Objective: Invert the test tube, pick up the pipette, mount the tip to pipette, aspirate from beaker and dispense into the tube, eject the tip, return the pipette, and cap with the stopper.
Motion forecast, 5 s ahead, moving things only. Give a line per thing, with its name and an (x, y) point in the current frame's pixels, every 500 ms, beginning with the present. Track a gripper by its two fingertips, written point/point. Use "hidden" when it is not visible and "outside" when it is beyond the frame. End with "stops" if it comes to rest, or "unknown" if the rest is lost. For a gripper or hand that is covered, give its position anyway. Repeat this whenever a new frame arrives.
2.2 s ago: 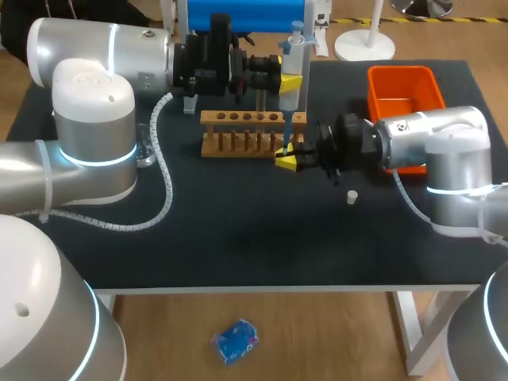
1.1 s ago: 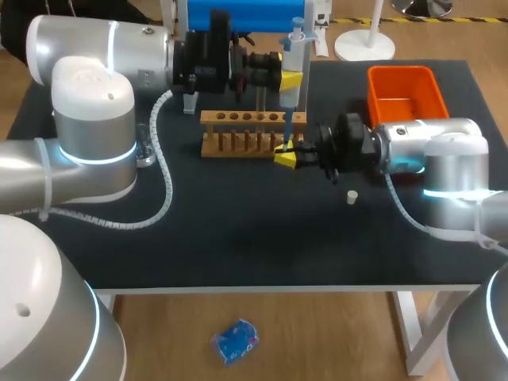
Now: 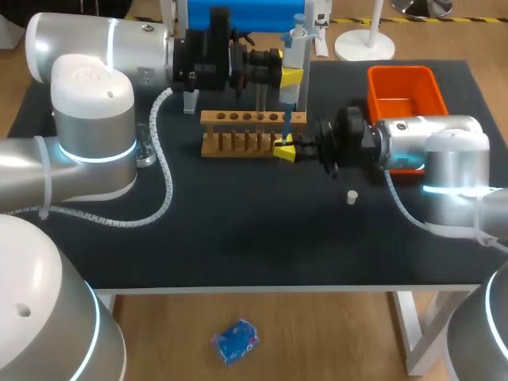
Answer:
white and blue pipette: (292, 73) (292, 72) (292, 73) (292, 74) (291, 78) (291, 79) (291, 79) (283, 77) (240, 70) (211, 73) (203, 68)
translucent blue pipette tip: (283, 152) (283, 150) (283, 151) (283, 151) (281, 154) (281, 156) (281, 156) (273, 154) (236, 144) (212, 146) (206, 141)
robot's left gripper: (301, 65)/(303, 73) (301, 64)/(303, 73) (301, 65)/(303, 73) (301, 65)/(303, 73) (300, 70)/(302, 78) (300, 70)/(302, 79) (300, 70)/(302, 79) (297, 66)/(299, 75) (247, 59)/(250, 68) (218, 62)/(220, 71) (208, 57)/(211, 65)
robot's right gripper: (271, 149)/(271, 147) (271, 147)/(270, 145) (269, 146)/(269, 144) (271, 146)/(271, 144) (271, 152)/(271, 140) (292, 168)/(287, 136) (321, 167)/(309, 137) (328, 167)/(315, 137) (325, 164)/(314, 135) (309, 170)/(300, 140) (307, 171)/(298, 142)

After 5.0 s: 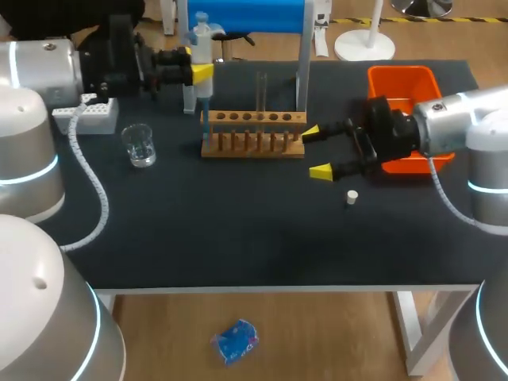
white and blue pipette: (203, 68) (143, 60) (122, 58) (117, 58) (116, 57) (115, 58) (116, 60) (116, 61) (118, 65) (120, 70) (121, 75)
translucent blue pipette tip: (206, 141) (155, 135) (139, 131) (136, 129) (135, 126) (135, 125) (136, 126) (136, 128) (137, 130) (138, 133) (139, 137)
robot's left gripper: (208, 57)/(211, 65) (145, 45)/(149, 53) (123, 45)/(126, 53) (124, 45)/(127, 53) (123, 44)/(125, 52) (121, 46)/(123, 53) (121, 48)/(123, 56) (121, 48)/(123, 56) (122, 52)/(123, 60) (125, 56)/(126, 64) (127, 66)/(128, 73)
robot's right gripper: (307, 171)/(298, 142) (272, 176)/(268, 146) (257, 177)/(256, 148) (257, 177)/(256, 148) (258, 178)/(258, 148) (236, 183)/(242, 153) (210, 184)/(219, 154) (183, 180)/(192, 150) (169, 183)/(180, 152) stops

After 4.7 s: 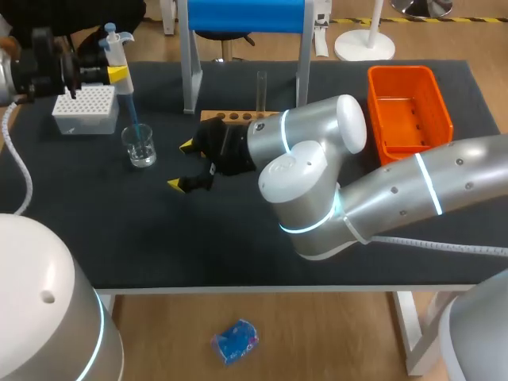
white and blue pipette: (121, 71) (121, 78) (122, 84) (123, 90) stops
translucent blue pipette tip: (138, 134) (139, 138) (141, 143) (142, 147) stops
robot's left gripper: (126, 60)/(127, 67) (128, 69)/(129, 76) (128, 76)/(129, 83) (128, 79)/(130, 85) stops
robot's right gripper: (168, 184)/(178, 153) (168, 184)/(178, 153) (168, 184)/(178, 153) (168, 184)/(178, 153) (168, 184)/(178, 153) (167, 185)/(177, 153) (165, 178)/(173, 145) (172, 147)/(178, 112) (191, 97)/(194, 62) (198, 88)/(193, 56) (180, 76)/(176, 54)

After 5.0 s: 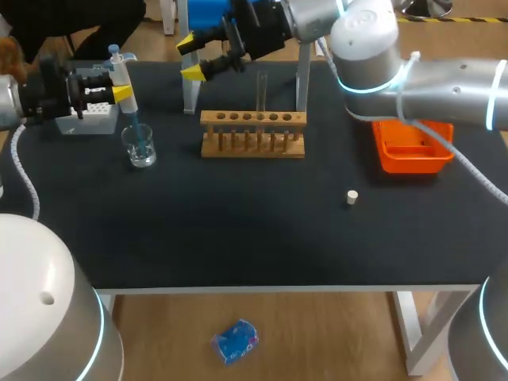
robot's right gripper: (180, 76)/(176, 54) (149, 51)/(149, 50) (136, 47)/(136, 46) (137, 51)/(137, 51) (127, 42)/(127, 42) (113, 43)/(113, 42) (107, 41)/(107, 41) (104, 40)/(104, 40) stops

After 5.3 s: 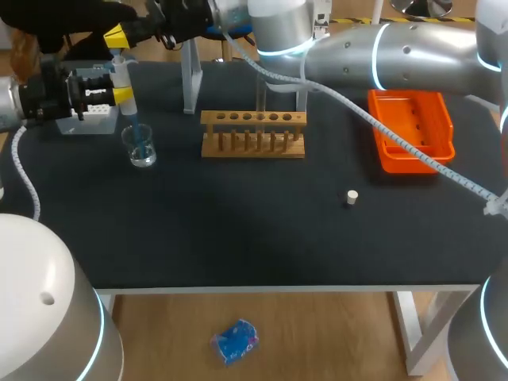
robot's right gripper: (103, 43)/(103, 43) (104, 45)/(104, 45) (105, 49)/(105, 49) (106, 53)/(106, 53) (106, 56)/(106, 56) (102, 46)/(102, 46) (101, 32)/(101, 32) (122, 39)/(116, 22) (174, 68)/(167, 44) (197, 89)/(194, 62) (208, 100)/(208, 72)

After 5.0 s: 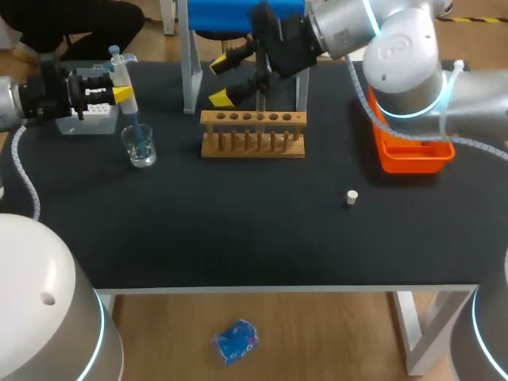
white and blue pipette: (124, 90) (124, 90) (124, 90) (124, 90) (124, 90) (124, 90) (124, 90) (123, 88) (122, 82) (121, 78) (121, 74)
translucent blue pipette tip: (142, 148) (142, 148) (142, 148) (142, 148) (142, 148) (142, 148) (142, 148) (142, 146) (141, 143) (140, 140) (139, 137)
robot's left gripper: (129, 80)/(131, 87) (129, 80)/(131, 87) (129, 80)/(131, 87) (129, 80)/(131, 87) (129, 80)/(131, 87) (129, 80)/(131, 87) (129, 80)/(131, 87) (129, 80)/(131, 87) (127, 71)/(129, 79) (127, 67)/(129, 74) (127, 64)/(129, 71)
robot's right gripper: (208, 100)/(208, 72) (242, 112)/(245, 83) (286, 107)/(285, 75) (310, 107)/(308, 76) (310, 102)/(306, 73) (298, 101)/(293, 75) (293, 98)/(288, 72) stops

